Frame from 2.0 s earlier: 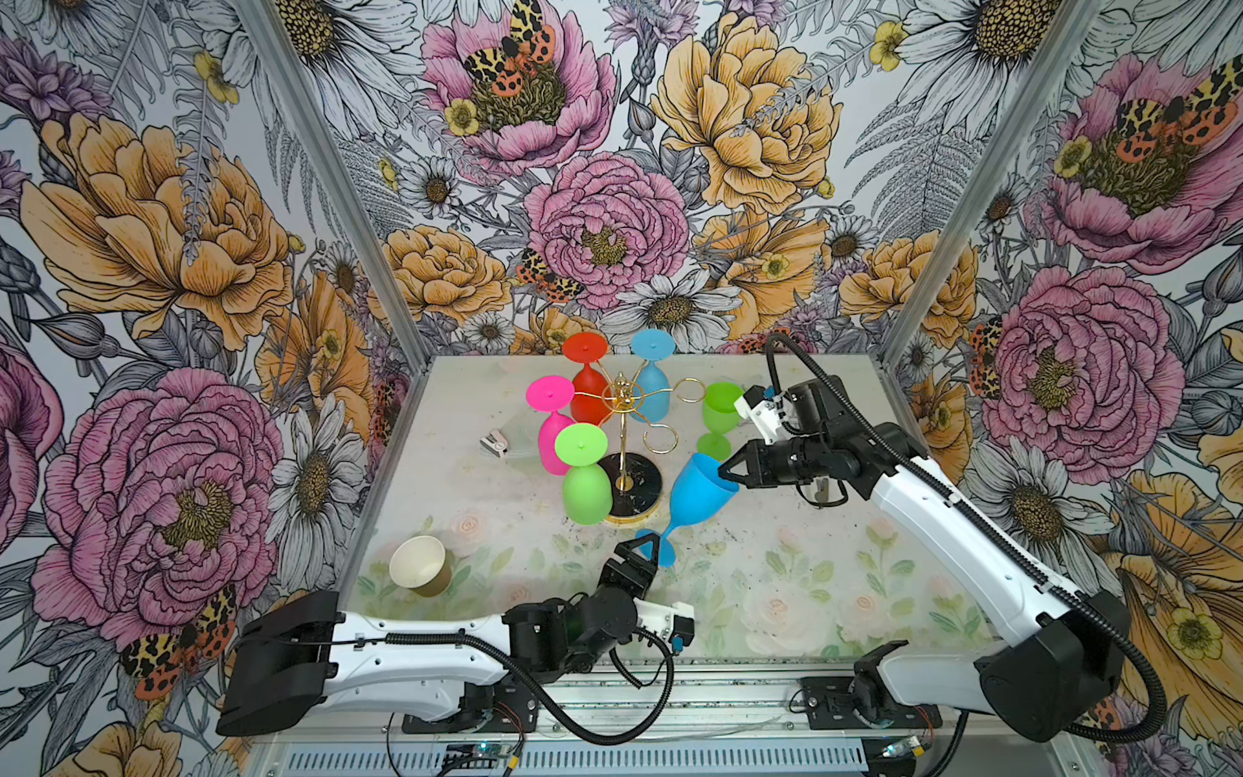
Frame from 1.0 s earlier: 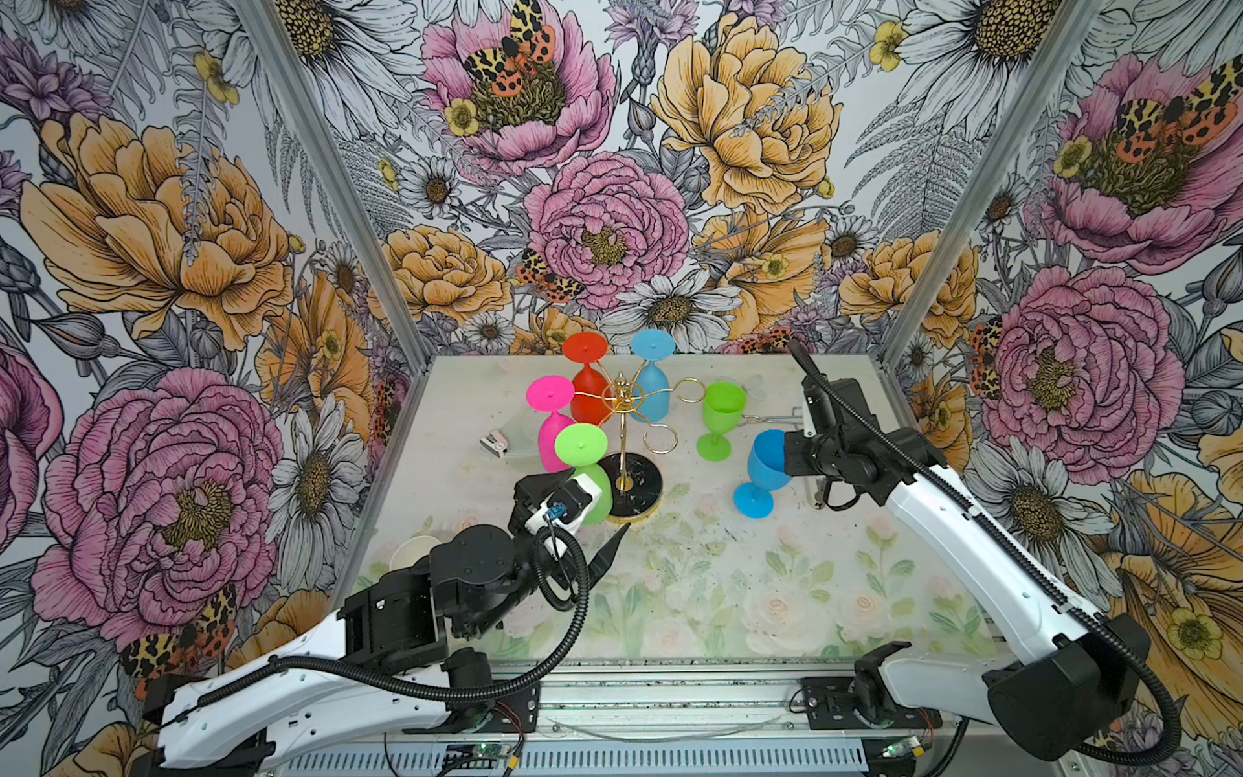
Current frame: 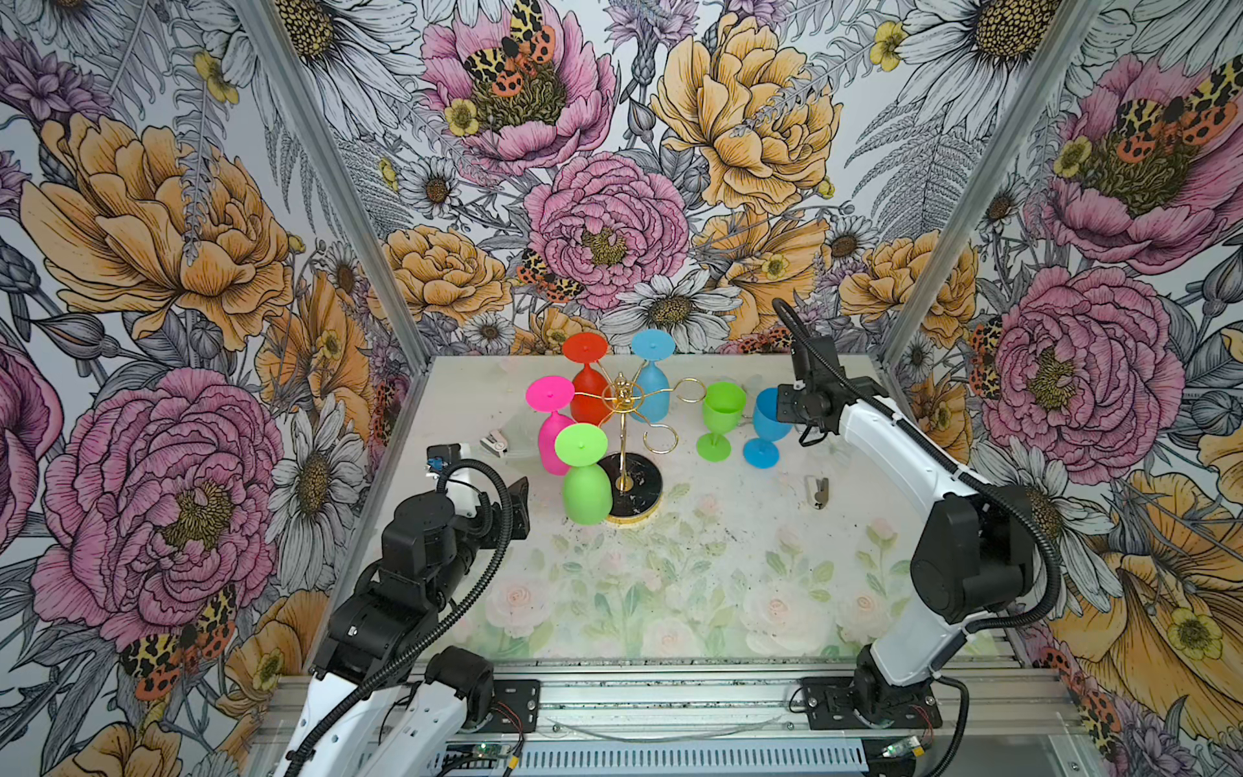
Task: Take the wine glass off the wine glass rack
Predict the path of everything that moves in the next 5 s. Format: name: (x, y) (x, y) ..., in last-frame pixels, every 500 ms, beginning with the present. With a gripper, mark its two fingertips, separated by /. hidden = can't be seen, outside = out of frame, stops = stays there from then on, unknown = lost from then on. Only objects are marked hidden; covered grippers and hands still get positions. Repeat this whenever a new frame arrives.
robot's left gripper: (465, 484)/(526, 481) (458, 493)/(515, 484) (456, 495)/(512, 485) (457, 495)/(513, 485) (493, 471)/(537, 463) (526, 451)/(551, 441) (543, 442)/(560, 432) (560, 445)/(572, 437) (565, 443)/(571, 439) stops
robot's right gripper: (797, 404)/(798, 404) (793, 399)/(794, 399) (788, 397)/(805, 399) (780, 371)/(820, 375) (750, 447)/(783, 445) (741, 461)/(770, 460) stops

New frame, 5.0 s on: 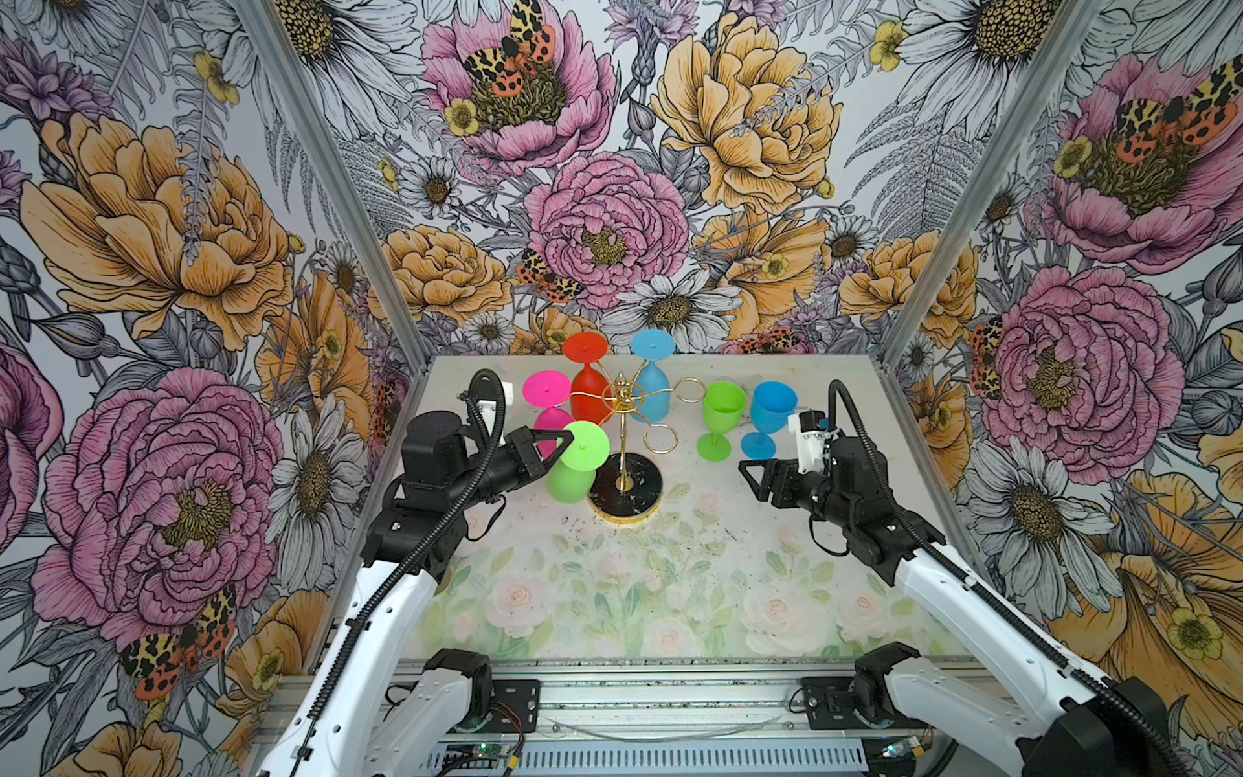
green plastic wine glass: (577, 462) (577, 463) (583, 463) (591, 460) (592, 453) (576, 442) (557, 446) (554, 469) (581, 507) (627, 526) (675, 525)
robot's left gripper: (570, 437)/(572, 436) (573, 436)/(574, 435) (576, 431)/(577, 430) (581, 422)/(581, 420) (582, 417)/(583, 415) (566, 404)/(566, 403) (544, 409)/(544, 408) (532, 441)/(533, 440) (564, 477)/(564, 476) (645, 539)/(645, 540) (696, 564)/(697, 567)
robot's right gripper: (740, 465)/(767, 466) (740, 466)/(767, 468) (740, 468)/(767, 470) (740, 468)/(768, 470) (740, 469)/(768, 471) (742, 471)/(769, 473) (742, 474)/(770, 475) (742, 474)/(770, 475) (740, 475)/(767, 477) (738, 478)/(764, 482) (727, 485)/(756, 490)

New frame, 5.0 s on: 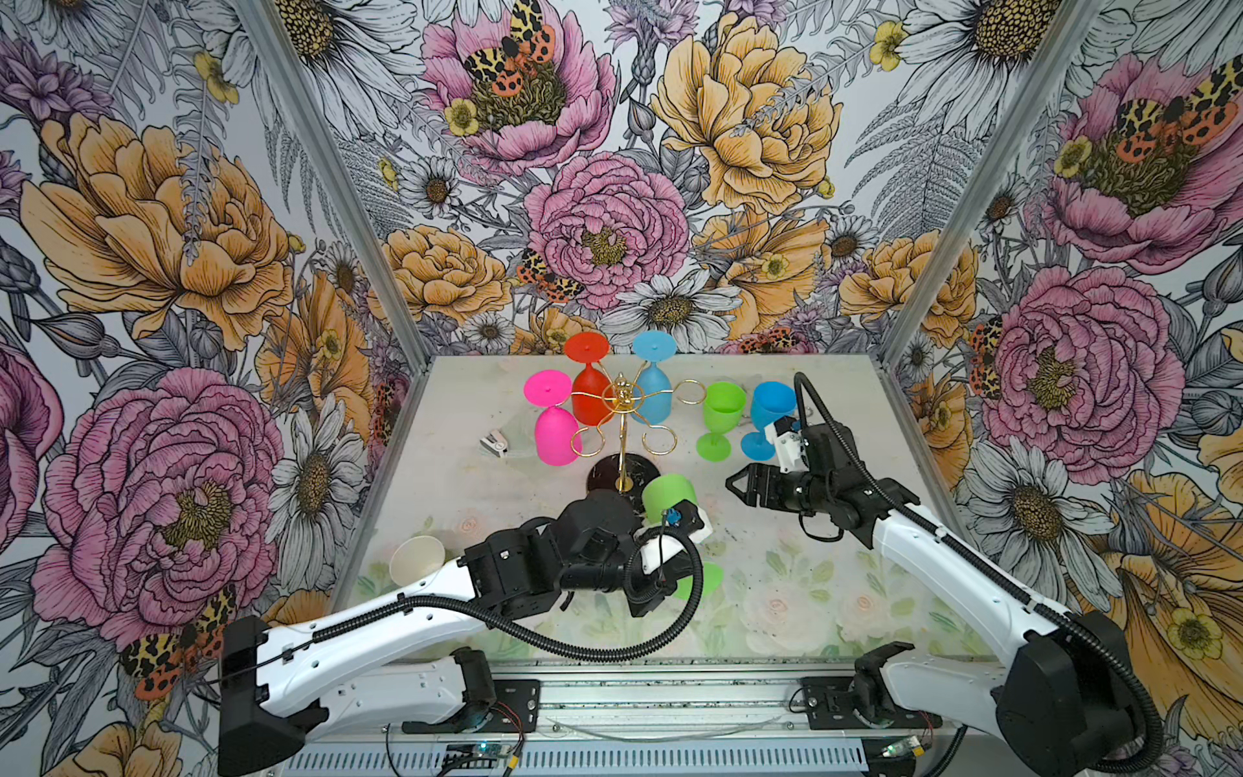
green plastic wine glass: (678, 524) (701, 536) (697, 524) (698, 518) (700, 512) (700, 509) (698, 496) (714, 480) (729, 464) stops
robot's left gripper: (698, 566)/(699, 569) (700, 607)/(699, 609) (688, 594)/(687, 596) (684, 583)/(683, 584) (684, 574)/(683, 576) (680, 572)/(679, 574) (684, 565)/(674, 578) (652, 501)/(675, 543) (513, 468)/(568, 487) (470, 484)/(521, 477) (461, 488)/(508, 474)
robot's right gripper: (727, 483)/(756, 488) (721, 463)/(748, 466) (713, 479)/(734, 477) (712, 483)/(729, 482) (712, 480)/(723, 479) (718, 480)/(721, 479) (723, 473)/(724, 473) (748, 459)/(749, 459) (762, 443)/(763, 443) (753, 439)/(754, 439) (749, 437)/(750, 436)

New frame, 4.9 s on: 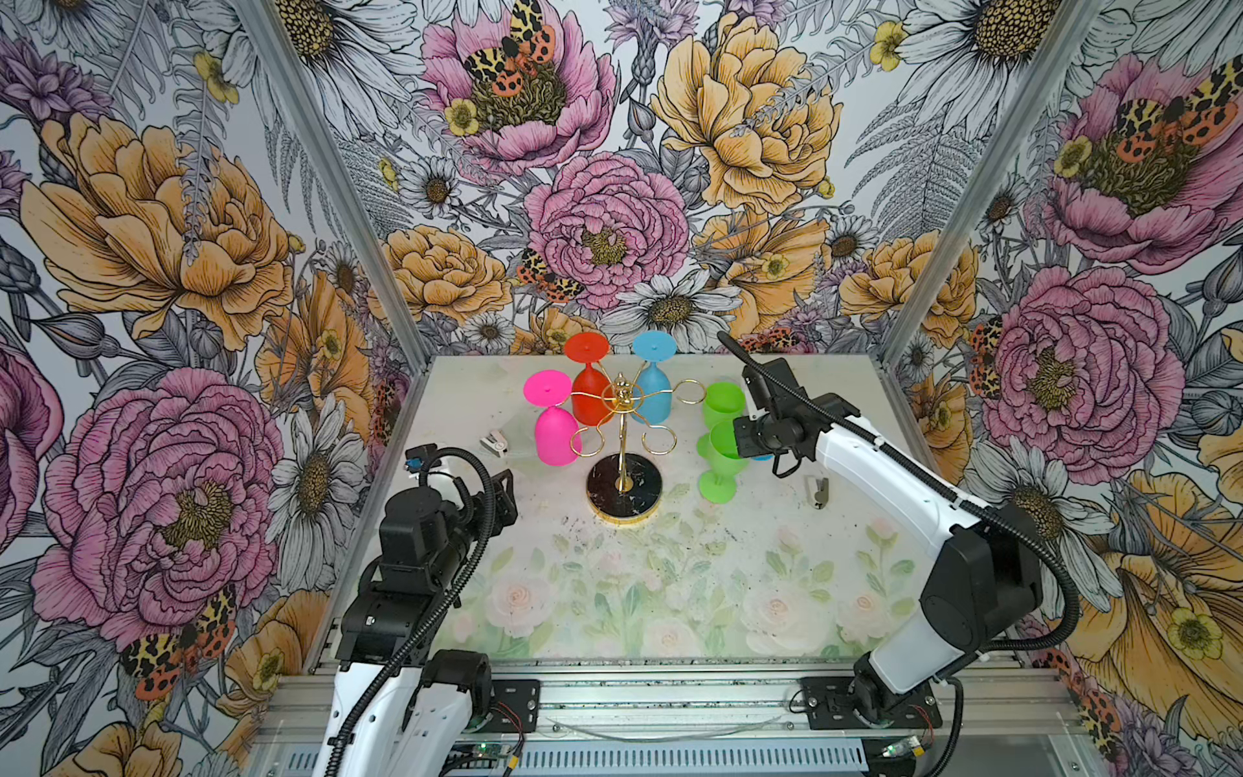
robot's left gripper: (461, 488)/(510, 474) (462, 489)/(509, 475) (465, 488)/(511, 475) (470, 472)/(514, 457) (486, 426)/(513, 407) (512, 404)/(527, 389) (522, 404)/(531, 393) (526, 396)/(531, 390) (531, 388)/(532, 387) (534, 379)/(534, 378) (545, 380)/(545, 379)
robot's right gripper: (750, 436)/(750, 436) (746, 436)/(748, 436) (736, 437)/(754, 434) (746, 439)/(789, 433) (745, 472)/(787, 465) (743, 477)/(782, 472) stops

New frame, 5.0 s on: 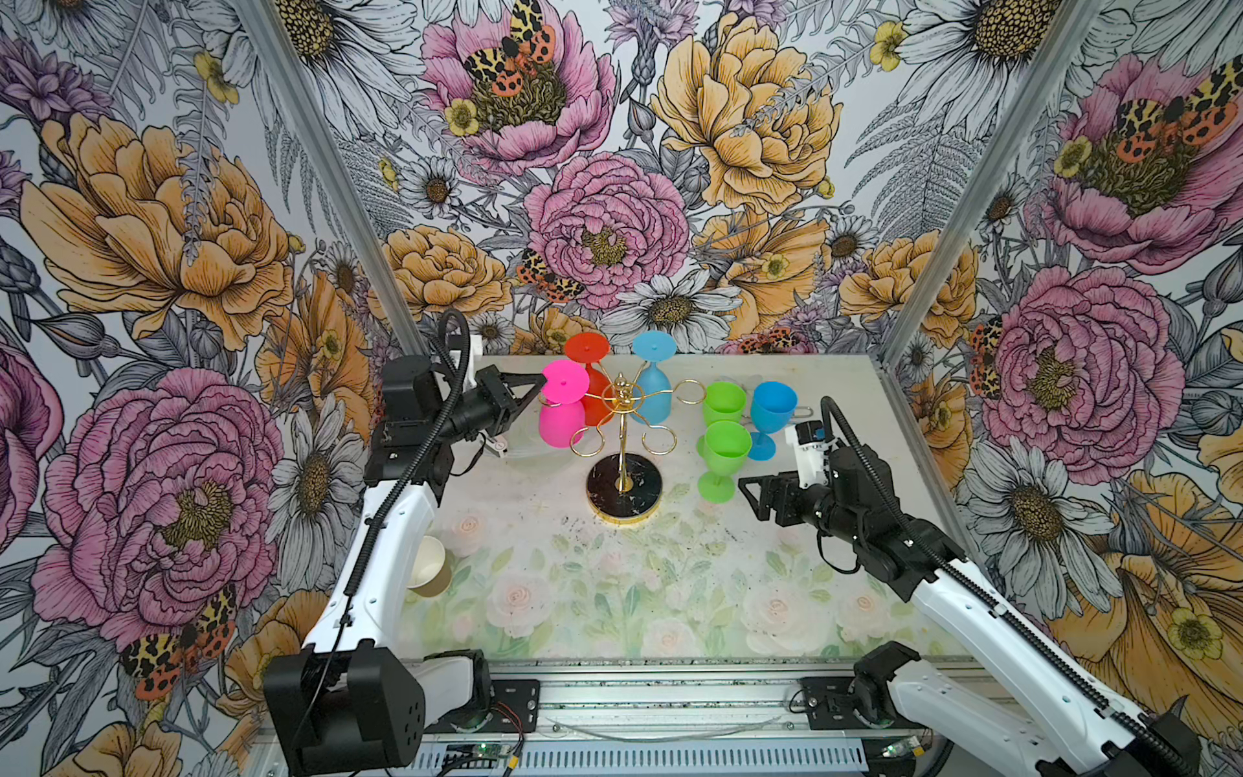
pink plastic wine glass: (563, 404) (566, 402) (555, 398) (507, 408) (513, 458) (596, 499) (652, 543) (686, 545) (680, 532) (671, 512) (671, 509)
robot's left gripper: (545, 380)/(545, 379) (556, 375)/(556, 374) (539, 369)/(539, 368) (492, 383)/(492, 382) (501, 442)/(501, 441) (581, 488)/(582, 487) (643, 539)/(644, 540) (680, 587)/(680, 589) (664, 598)/(664, 600) (654, 575)/(653, 576) (648, 575)/(648, 576)
robot's right gripper: (740, 483)/(776, 478) (740, 483)/(777, 479) (740, 485)/(777, 481) (739, 486)/(776, 482) (737, 487)/(774, 483) (734, 487)/(770, 485) (727, 484)/(762, 483) (734, 460)/(765, 465) (721, 458)/(744, 463) (709, 474)/(729, 477) (712, 470)/(734, 471)

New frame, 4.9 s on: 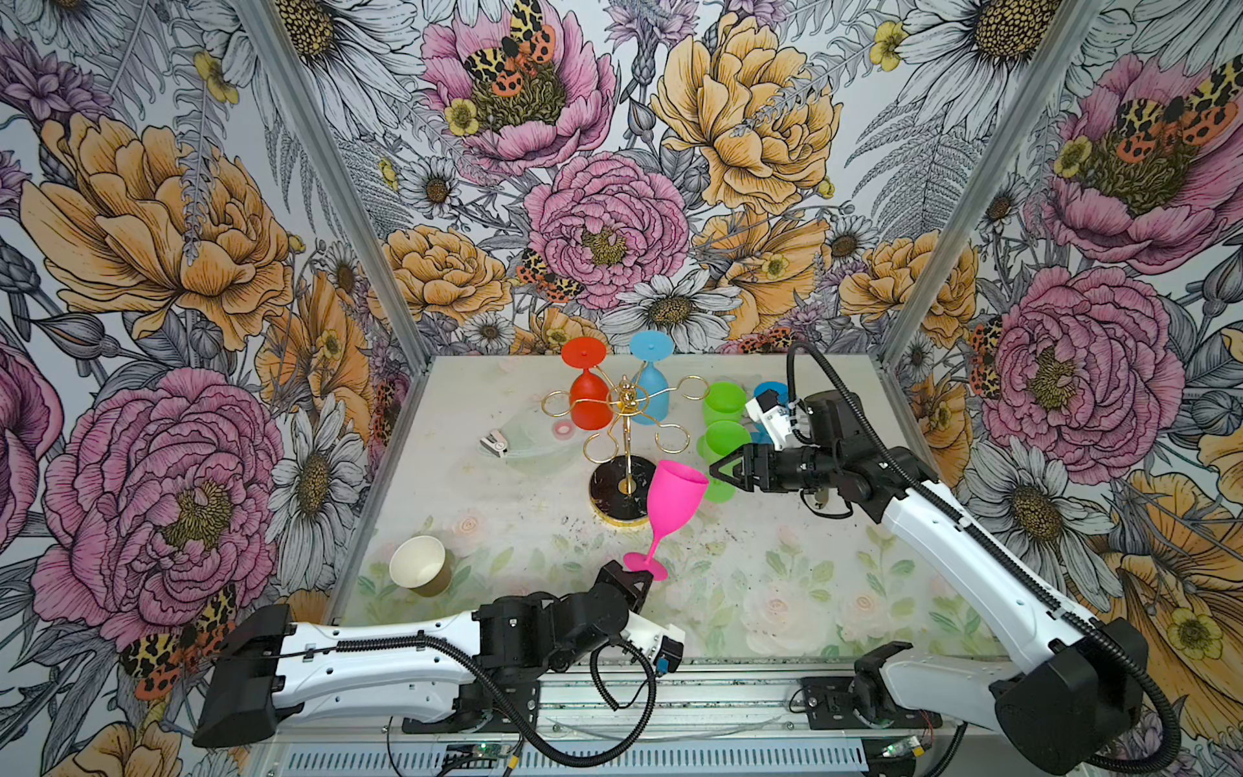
pink plastic wine glass: (670, 509) (673, 508) (677, 505) (684, 500) (684, 498) (690, 486) (707, 500) (737, 512) (767, 499) (770, 470) (763, 458)
robot's left gripper: (650, 574)/(649, 576) (647, 574)/(646, 575) (651, 565)/(650, 566) (655, 562)/(654, 563) (653, 559)/(651, 562) (668, 557)/(659, 577) (634, 513)/(666, 558) (549, 478)/(601, 501) (511, 485)/(567, 496) (503, 490)/(562, 499) (502, 490)/(561, 498)
robot's right gripper: (711, 470)/(732, 473) (708, 466)/(730, 467) (703, 473)/(720, 474) (703, 473)/(711, 473) (706, 473)/(707, 473) (713, 465)/(714, 465) (731, 470)/(732, 470) (771, 497)/(772, 497) (812, 481)/(813, 481) (803, 448)/(804, 448) (792, 438)/(793, 438)

